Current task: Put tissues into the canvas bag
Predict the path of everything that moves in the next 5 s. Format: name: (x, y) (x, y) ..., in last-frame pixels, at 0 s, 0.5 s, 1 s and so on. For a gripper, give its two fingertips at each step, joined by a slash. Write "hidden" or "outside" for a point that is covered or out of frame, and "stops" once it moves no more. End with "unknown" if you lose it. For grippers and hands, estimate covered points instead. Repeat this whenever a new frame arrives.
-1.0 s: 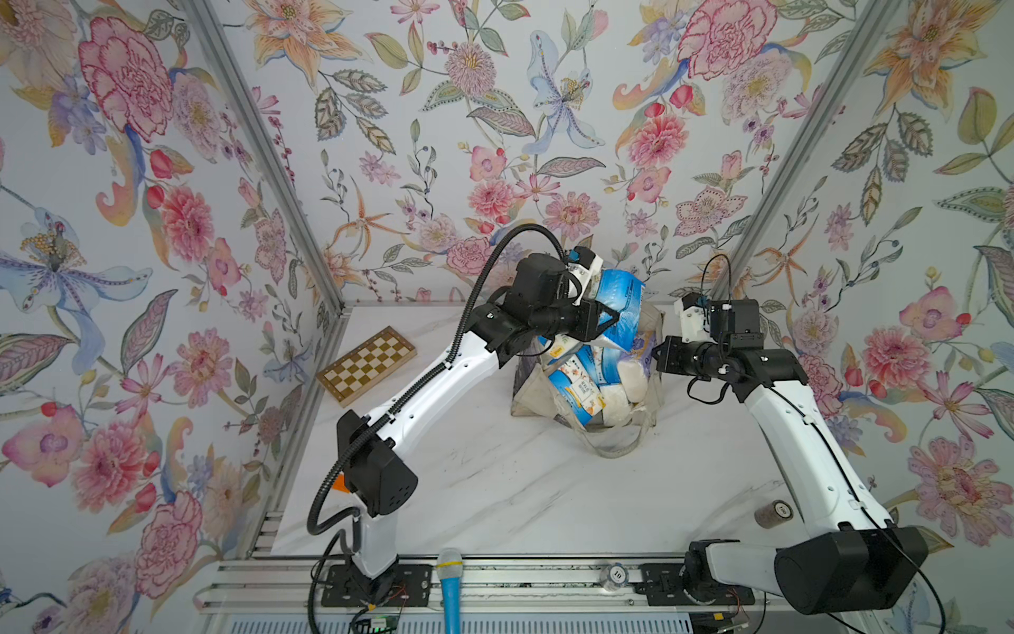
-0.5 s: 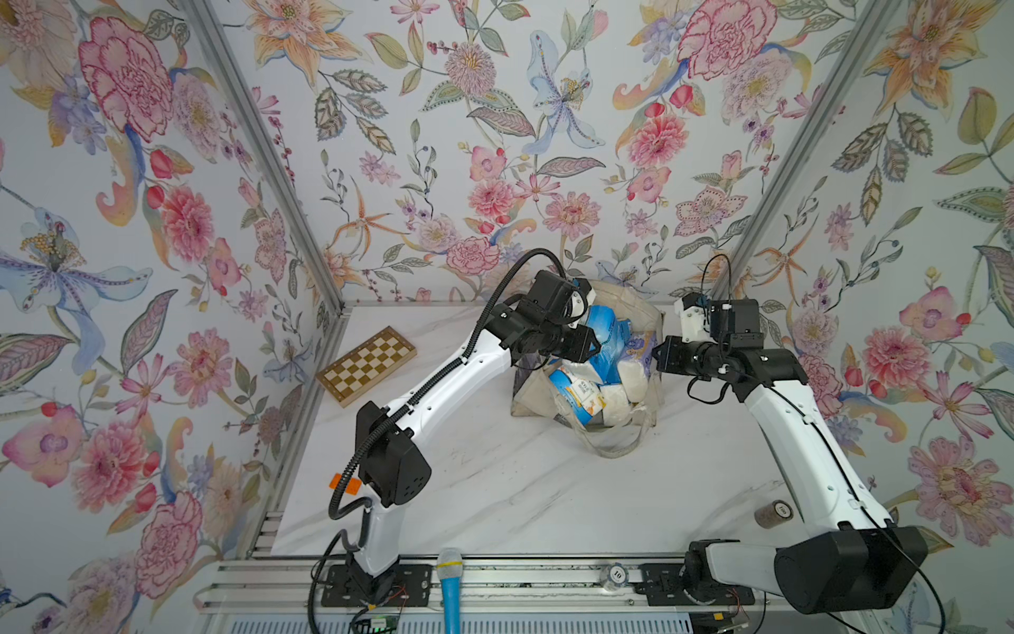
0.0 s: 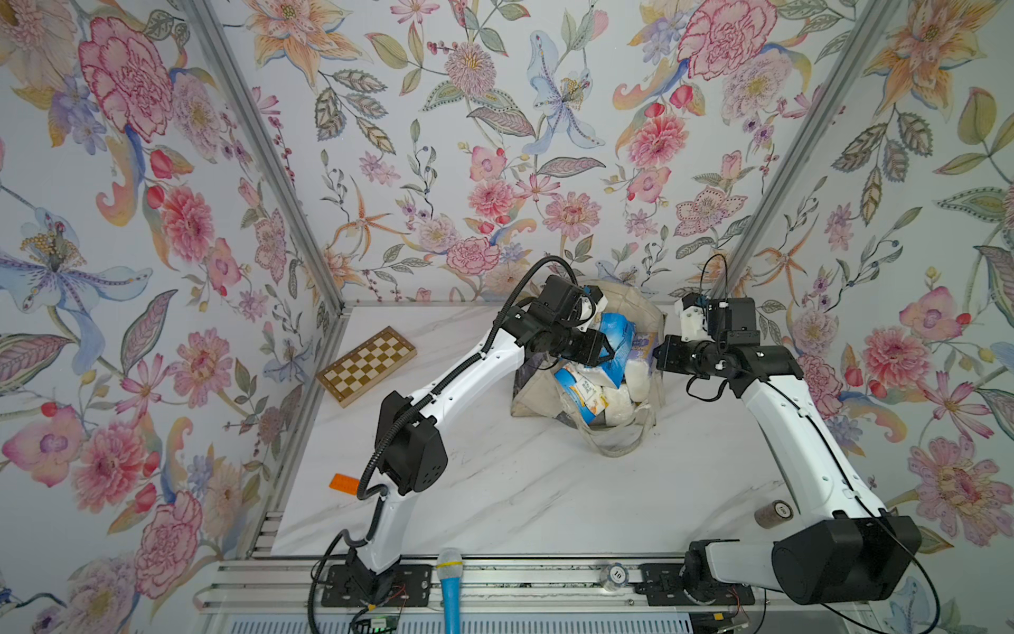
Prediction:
blue tissue pack: (610, 349) (607, 353) (605, 358) (605, 361) (605, 361) (605, 361) (596, 362) (556, 364) (559, 370) stops
beige canvas bag: (588, 365) (589, 365) (589, 365) (589, 365) (589, 365) (589, 365) (581, 363) (551, 357) stops
blue and cream tissue pack: (580, 393) (580, 393) (580, 396) (580, 398) (580, 397) (580, 396) (571, 393) (532, 386) stops
blue and cream tissue pack: hidden (569, 350) (569, 344) (569, 336) (569, 334) (569, 332) (558, 330) (526, 324) stops
purple and white tissue pack: (637, 368) (638, 369) (639, 371) (639, 372) (639, 372) (639, 371) (630, 368) (594, 362) stops
robot's left gripper: (599, 353)/(614, 357) (588, 352)/(618, 360) (583, 317)/(612, 323) (574, 294)/(600, 301) (537, 304)/(553, 307) (539, 324)/(542, 325) (524, 318)/(525, 318) (489, 312)/(490, 312) (490, 312)/(510, 314) (492, 311)/(514, 314) (495, 303)/(517, 305)

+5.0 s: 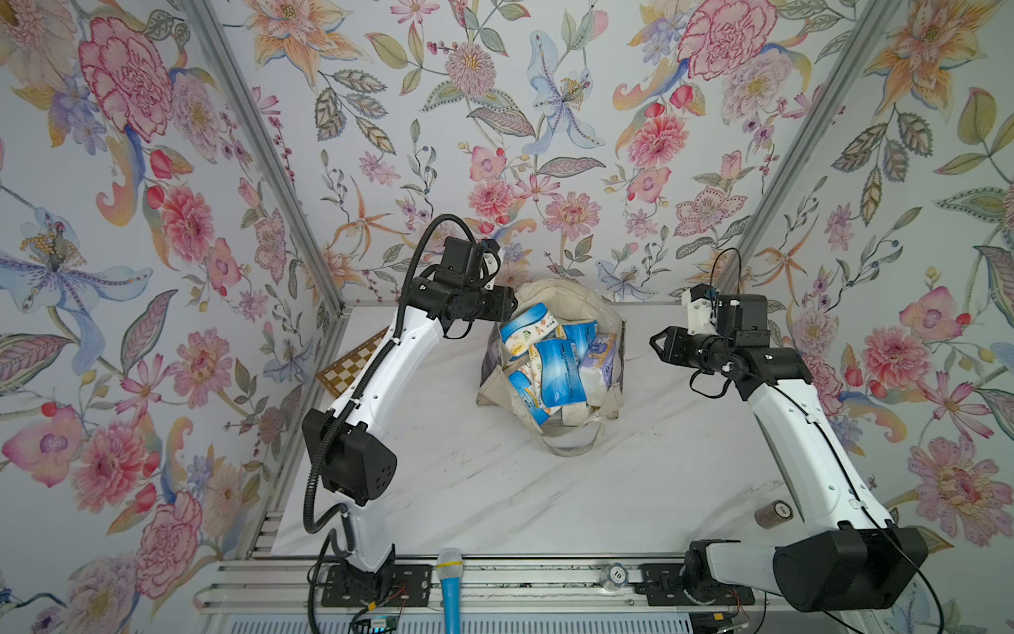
robot's left gripper: (494, 301)/(516, 304) (431, 293)/(458, 293) (380, 354)/(416, 348) (361, 376)/(403, 366) (358, 390)/(399, 383) (360, 412)/(402, 408) (368, 390)/(410, 389) stops
robot's right gripper: (651, 339)/(663, 340) (653, 343)/(672, 347) (657, 368)/(691, 380) (659, 379)/(694, 391) (658, 376)/(694, 387) (647, 377)/(685, 382) (656, 382)/(696, 387) (654, 385)/(693, 388) stops

